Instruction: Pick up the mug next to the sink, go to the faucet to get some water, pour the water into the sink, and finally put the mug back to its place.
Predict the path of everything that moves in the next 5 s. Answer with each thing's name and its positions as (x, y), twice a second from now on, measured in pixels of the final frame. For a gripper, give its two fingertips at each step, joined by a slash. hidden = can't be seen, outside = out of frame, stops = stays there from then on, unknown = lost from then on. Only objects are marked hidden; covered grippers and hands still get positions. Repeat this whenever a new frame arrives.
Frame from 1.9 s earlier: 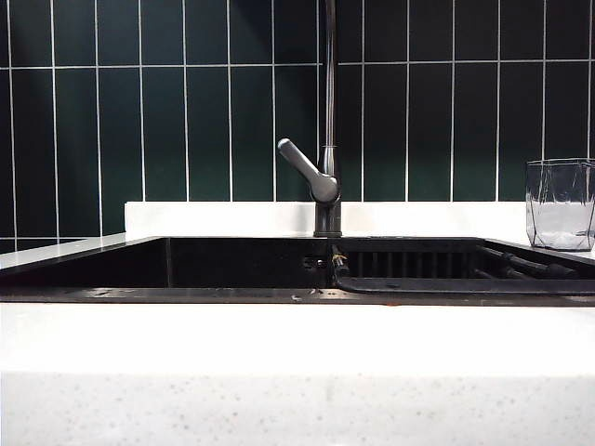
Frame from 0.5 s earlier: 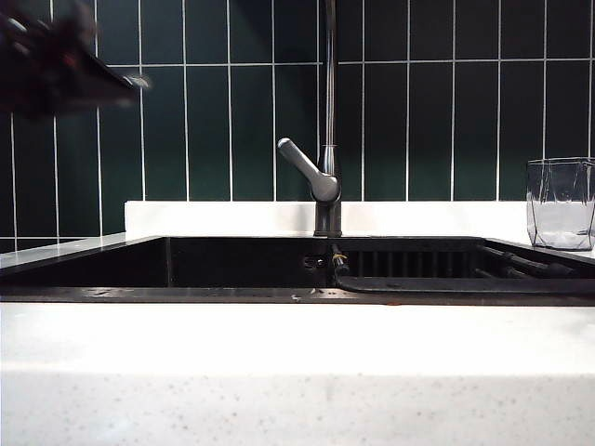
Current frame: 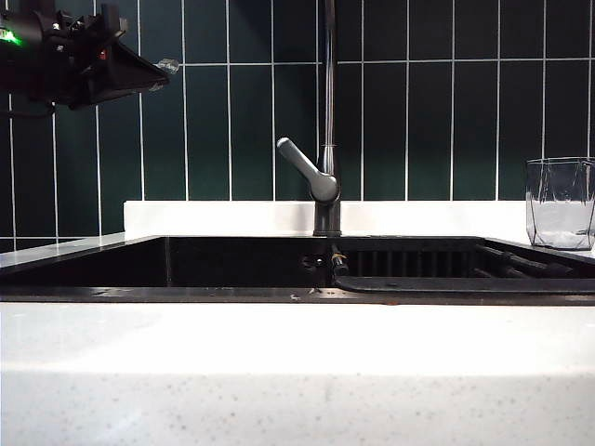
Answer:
clear glass mug: (562, 204) (562, 204) (562, 204) (562, 204) (562, 204) (563, 204) (564, 203) (564, 203) (555, 195) (509, 164) (410, 128)
robot's left gripper: (161, 78)/(166, 76) (204, 99)/(208, 96) (220, 107)/(223, 104) (220, 107)/(223, 104) (220, 107)/(223, 105) (221, 119)/(224, 116) (222, 125)/(225, 123) (223, 121)/(226, 119) (223, 121)/(226, 119) (223, 142)/(227, 141) (224, 141)/(227, 139)
robot's right gripper: outside outside outside outside outside outside (586, 210)/outside (579, 203)/(583, 203) (568, 201)/(569, 201) (560, 155)/(561, 155) (413, 140)/(414, 141)

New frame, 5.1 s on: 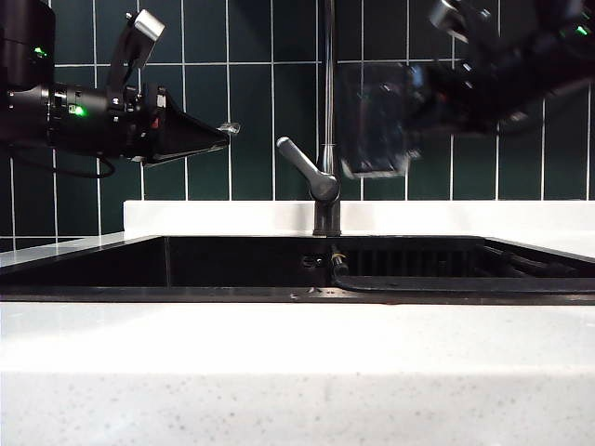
clear glass mug: (376, 121) (347, 81) (326, 70) (313, 39) (306, 25) (305, 20) (306, 27) stops
robot's left gripper: (225, 140)/(228, 138) (231, 130)/(234, 128) (238, 126)/(241, 124) (240, 119)/(243, 117) (249, 126)/(252, 125) (273, 148)/(276, 147) (273, 157)/(279, 152) (280, 156)/(286, 151) (281, 148)/(287, 143) (286, 145)/(287, 145) (290, 150)/(291, 149)
robot's right gripper: (395, 129)/(396, 129) (364, 89)/(365, 90) (350, 79)/(351, 80) (343, 52)/(344, 53) (332, 37)/(334, 37) (331, 32)/(333, 33) (331, 38)/(333, 38) stops

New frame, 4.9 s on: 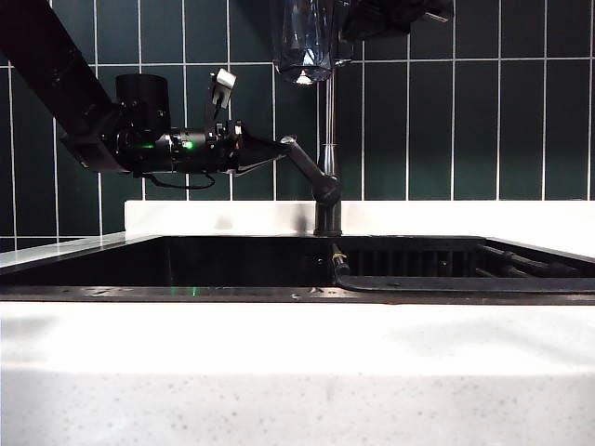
clear glass mug: (306, 27) (306, 28) (306, 30) (306, 32) (306, 34) (306, 37) (307, 38) (310, 41) (313, 45) stops
robot's left gripper: (288, 148)/(288, 147) (302, 154)/(302, 154) (302, 155)/(302, 155) (302, 155)/(302, 155) (302, 155)/(302, 155) (299, 155)/(299, 155) (291, 147)/(291, 147) (277, 169)/(277, 169) (271, 179)/(275, 172) (285, 150)/(289, 144) (291, 141)/(296, 135)
robot's right gripper: (331, 37)/(333, 38) (331, 39)/(333, 40) (331, 40)/(333, 40) (331, 42)/(333, 42) (332, 43)/(333, 43) (331, 46)/(333, 47) (332, 46)/(333, 46) (338, 49)/(339, 49) (339, 54)/(341, 54) stops

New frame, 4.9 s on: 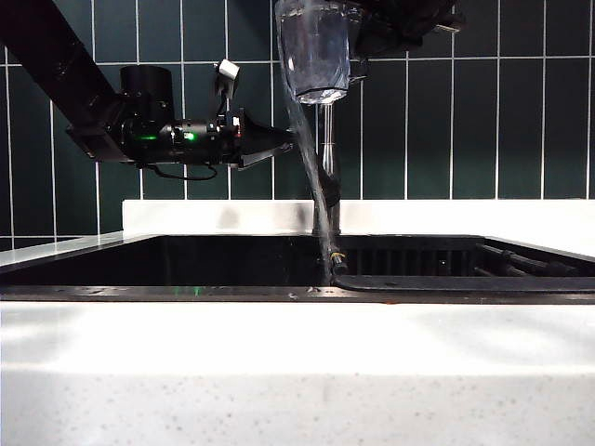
clear glass mug: (316, 48) (317, 49) (318, 50) (317, 50) (311, 47) (311, 53) (325, 68) (370, 75) (425, 83) (465, 123) (481, 137)
robot's left gripper: (288, 142)/(293, 136) (309, 140)/(309, 139) (308, 139)/(309, 138) (278, 158)/(287, 147) (239, 153)/(247, 142) (233, 128)/(236, 123) (177, 106)/(184, 101) (144, 63)/(154, 57) (139, 51)/(153, 47) (149, 50)/(164, 46) (150, 50)/(164, 45)
robot's right gripper: (343, 53)/(345, 53) (343, 53)/(345, 53) (342, 54)/(344, 54) (342, 54)/(344, 54) (339, 51)/(341, 51) (336, 54)/(338, 54) (346, 74)/(347, 74) (395, 73)/(397, 73) (441, 69)/(443, 69) (485, 107)/(487, 107) (486, 110)/(488, 110)

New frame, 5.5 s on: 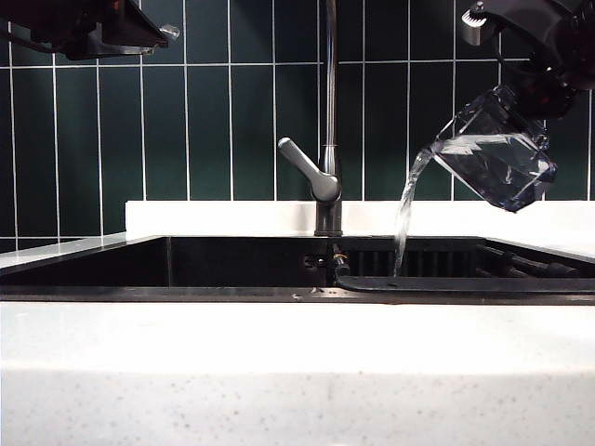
clear glass mug: (496, 150) (497, 150) (500, 143) (501, 133) (499, 128) (494, 124) (444, 101) (410, 77) (403, 67) (483, 85) (564, 114)
robot's left gripper: (151, 44)/(165, 39) (151, 44)/(165, 38) (170, 35)/(181, 27) (188, 29)/(195, 18) (190, 28)/(196, 16) (191, 27)/(196, 16) (191, 27)/(196, 16) (192, 24)/(197, 12) (206, 16)/(210, 4) (227, 8)/outside (239, 26)/(243, 15)
robot's right gripper: (492, 118)/(493, 117) (493, 114)/(494, 112) (472, 108)/(472, 107) (473, 98)/(473, 96) (446, 81)/(445, 79) (447, 77)/(446, 75) (445, 71)/(446, 70) (434, 58)/(436, 58) (434, 72)/(436, 72) (507, 94)/(508, 95) (593, 110)/outside

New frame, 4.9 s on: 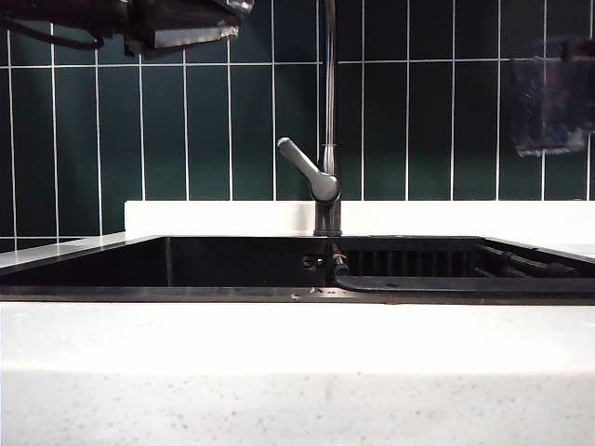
clear glass mug: (552, 98) (571, 142) (573, 173) (567, 189) (565, 199) stops
robot's left gripper: (233, 22)/(238, 10) (245, 28)/(250, 18) (246, 27)/(251, 17) (246, 19)/(251, 8) (246, 17)/(251, 7) (246, 17)/(251, 7) (247, 16)/(250, 9) (247, 16)/(250, 9) (247, 16)/(250, 9) (247, 16)/(250, 9) outside
robot's right gripper: (580, 99)/(582, 99) (591, 151)/(593, 151) outside outside (593, 200)/outside (593, 199)/(593, 199) (590, 199)/outside (593, 213)/outside outside outside outside

